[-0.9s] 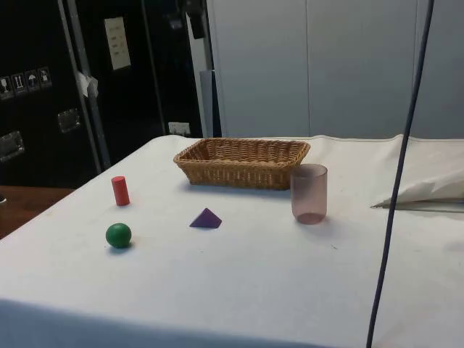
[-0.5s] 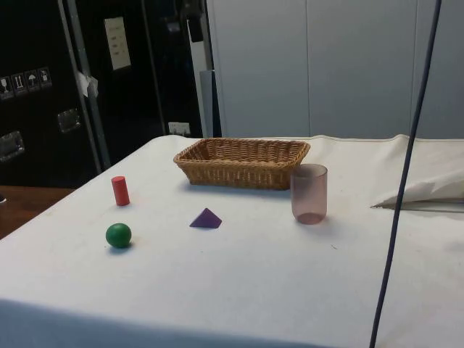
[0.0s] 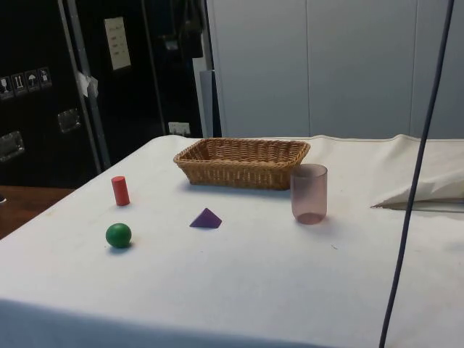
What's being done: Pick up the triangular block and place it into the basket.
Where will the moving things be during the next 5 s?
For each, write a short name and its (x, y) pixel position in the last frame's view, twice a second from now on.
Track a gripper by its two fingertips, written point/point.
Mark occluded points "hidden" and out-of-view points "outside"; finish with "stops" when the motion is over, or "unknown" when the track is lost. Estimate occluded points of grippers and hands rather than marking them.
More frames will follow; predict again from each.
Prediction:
black robot gripper: (174, 68)/(196, 56) (172, 90)/(195, 75) (174, 120)/(196, 104) (179, 147)/(199, 131) (182, 172)/(204, 153) (187, 185)/(207, 165) (191, 199)/(210, 178) (194, 208)/(211, 186) (194, 215)/(211, 192) (195, 225)/(212, 201) (204, 222)/(208, 214)

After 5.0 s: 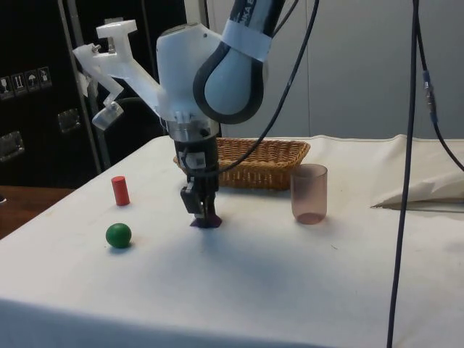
purple triangular block: (207, 220) (202, 200) (199, 180) (204, 161) (211, 145) (223, 141) (233, 144) (238, 152) (243, 158) stops
black robot gripper: (204, 222)/(208, 214) (199, 203)/(204, 195) (195, 183)/(201, 176) (201, 164)/(206, 157) (208, 148)/(213, 141) (220, 144)/(225, 138) (230, 146)/(235, 140) (235, 155)/(240, 148) (234, 160)/(244, 148) (229, 152)/(242, 137) (224, 136)/(238, 123)

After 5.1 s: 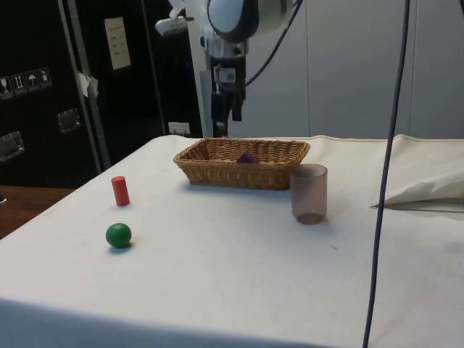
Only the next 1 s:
black robot gripper: (223, 133)/(237, 120) (216, 111)/(231, 99) (204, 104)/(218, 93)

